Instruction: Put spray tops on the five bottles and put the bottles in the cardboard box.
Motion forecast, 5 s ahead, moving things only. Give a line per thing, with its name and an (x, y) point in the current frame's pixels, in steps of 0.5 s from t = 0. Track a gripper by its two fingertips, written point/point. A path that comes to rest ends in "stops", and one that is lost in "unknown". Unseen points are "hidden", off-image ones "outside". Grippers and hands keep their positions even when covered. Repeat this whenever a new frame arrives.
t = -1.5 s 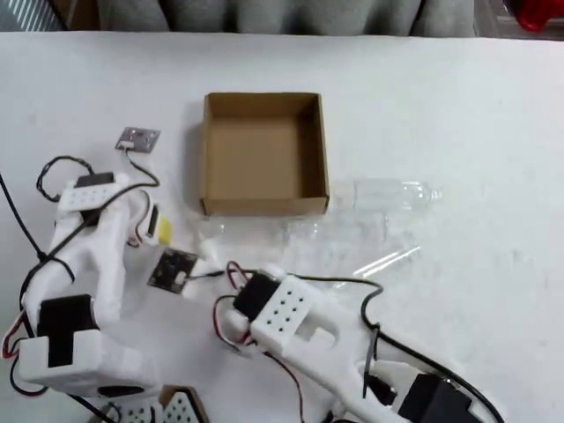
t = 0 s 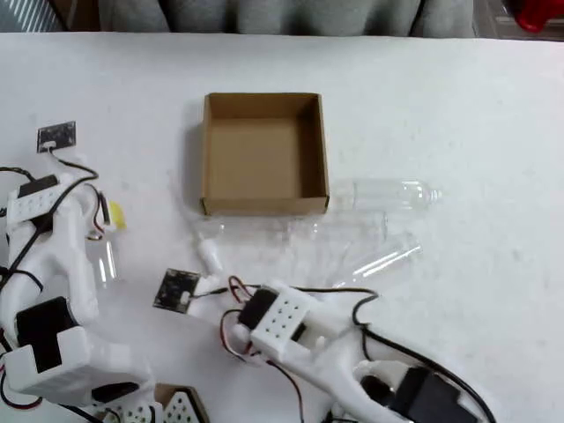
clear plastic bottle: (101, 249) (102, 249) (103, 249) (131, 187) (159, 172) (172, 189) (172, 194) (172, 199) (172, 204) (171, 209) (172, 211)
white spray top: hidden hidden hidden (405, 176) (363, 81) (270, 32) (232, 49) (195, 66) (164, 84) (158, 110) (161, 128)
left gripper: (78, 222)/(123, 219) (78, 221)/(123, 219) (79, 220)/(123, 218) (104, 166)/(152, 167) (137, 153)/(189, 159) (157, 160)/(209, 172) (157, 164)/(207, 178) (157, 168)/(204, 185) (157, 172)/(201, 191) (151, 176)/(192, 196) (149, 178)/(189, 198)
right gripper: (238, 340)/(250, 323) (256, 318)/(274, 300) (275, 295)/(298, 278) (386, 166)/(422, 160) (325, 69)/(384, 67) (239, 21)/(292, 19) (204, 43)/(252, 38) (168, 66)/(212, 57) (139, 89)/(179, 78) (136, 116)/(173, 104) (138, 136)/(185, 123)

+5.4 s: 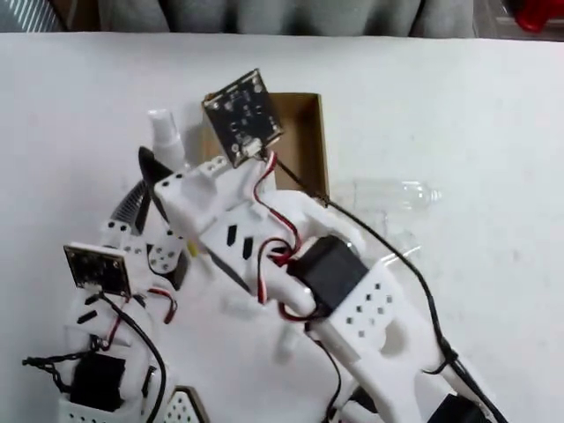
clear plastic bottle: (173, 211) (176, 209) (178, 207) (179, 209) (180, 210) (180, 209) (182, 207) (182, 206) (185, 194) (189, 182) (198, 177)
white spray top: (167, 139) (169, 143) (171, 148) hidden hidden (174, 159) (174, 157) (172, 155) (171, 140) (174, 126) (185, 122)
left gripper: (148, 178)/(190, 199) (155, 176)/(200, 194) (161, 174)/(207, 189) (163, 176)/(208, 190) (163, 176)/(210, 190) (163, 175)/(210, 188) (161, 173)/(211, 181) (160, 171)/(211, 178) (161, 164)/(209, 167) (166, 157)/(211, 157) (176, 151)/(222, 155)
right gripper: (142, 147)/(205, 134) (152, 112)/(186, 105) (158, 84)/(169, 82) (154, 97)/(165, 95) (158, 112)/(169, 109) (171, 128)/(183, 125) (235, 222)/(247, 213) (250, 259)/(262, 251) (228, 259)/(238, 252) (204, 254)/(212, 247) (196, 251)/(204, 240)

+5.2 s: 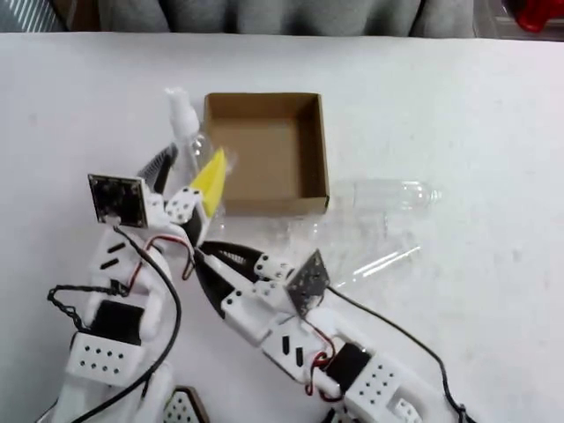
clear plastic bottle: (198, 173) (199, 171) (199, 172) (198, 173) (196, 170) (201, 137) (225, 105) (231, 99) (231, 101) stops
white spray top: (184, 117) (184, 115) (182, 120) (180, 130) (178, 124) (174, 86) (211, 47) (220, 44) (223, 51) (225, 54) (226, 55)
left gripper: (175, 144)/(221, 148) (175, 142)/(222, 146) (175, 143)/(222, 146) (174, 145)/(222, 148) (173, 143)/(222, 145) (172, 110)/(223, 109) (202, 82)/(249, 81) (209, 79)/(251, 77) (211, 83)/(250, 81) stops
right gripper: (193, 250)/(201, 242) (192, 244)/(203, 228) (196, 234)/(208, 217) (203, 222)/(215, 210) (210, 221)/(216, 217) (241, 207)/(248, 204) (262, 194)/(270, 191) stops

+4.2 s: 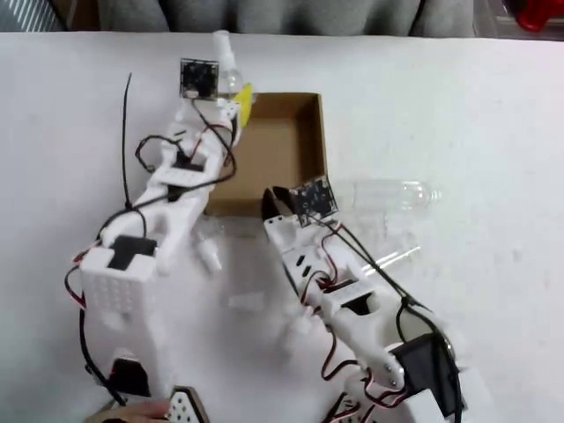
white spray top: (225, 54) (226, 54) (227, 55) (228, 56) (229, 61) (230, 66) stops
left gripper: (212, 85)/(251, 83) (213, 85)/(252, 83) (214, 85)/(253, 83) (214, 86)/(254, 84) (210, 88)/(255, 88) (206, 90)/(256, 92) (200, 101)/(252, 104) (193, 113)/(248, 115) (164, 153)/(222, 157) (135, 193)/(195, 199) (118, 217)/(174, 224)
right gripper: (266, 189)/(274, 186) (265, 190)/(272, 187) (263, 190)/(271, 188) (262, 191)/(270, 188) (262, 189)/(269, 187) (262, 188)/(269, 185) (262, 188)/(269, 185) (262, 188)/(269, 185) (262, 191)/(269, 188) (262, 194)/(270, 191) (275, 207)/(283, 204)

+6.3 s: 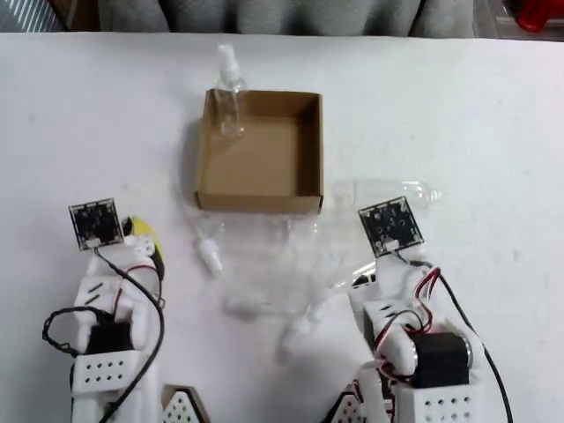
clear plastic bottle: (244, 232) (244, 232) (244, 232) (244, 232) (244, 232) (244, 232) (236, 230) (208, 226) (191, 224) stops
white spray top: (205, 247) (205, 247) (205, 247) (205, 247) (205, 247) (205, 247) (205, 248) (202, 252) (196, 256) (196, 259) (198, 269)
left gripper: (124, 219)/(134, 216) (129, 219)/(138, 216) (133, 219)/(142, 217) (135, 232)/(146, 229) (133, 239)/(146, 237) (127, 238)/(140, 234) (123, 234)/(134, 230) (123, 234)/(134, 230) (116, 229)/(128, 225) (87, 222)/(97, 217) (78, 222)/(88, 217)
right gripper: (354, 280)/(365, 273) (318, 245)/(331, 238) (282, 209)/(298, 203) (290, 218)/(308, 213) (294, 223)/(313, 220) (291, 223)/(308, 219) (283, 228)/(299, 223) (248, 236)/(264, 227) (220, 256)/(235, 243) (207, 279)/(224, 260) (199, 286)/(219, 264)

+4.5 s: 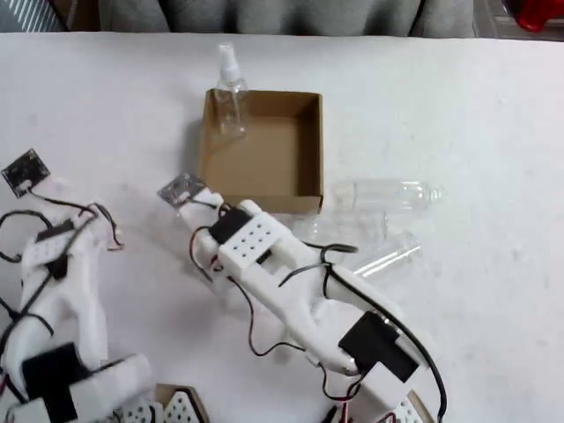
white spray top: (196, 259) (198, 269) (203, 280) (203, 284) (261, 264) (380, 257) (472, 291) (479, 298) (479, 301) (487, 316) (493, 317)
right gripper: (207, 279)/(224, 260) (199, 286)/(219, 264) (199, 294)/(219, 274) (202, 295)/(216, 279) (263, 275)/(280, 263) (381, 278)/(393, 260) (477, 313)/(489, 295) (482, 317)/(494, 300) (478, 322)/(491, 305) (500, 334)/(510, 316) (505, 334)/(515, 316)

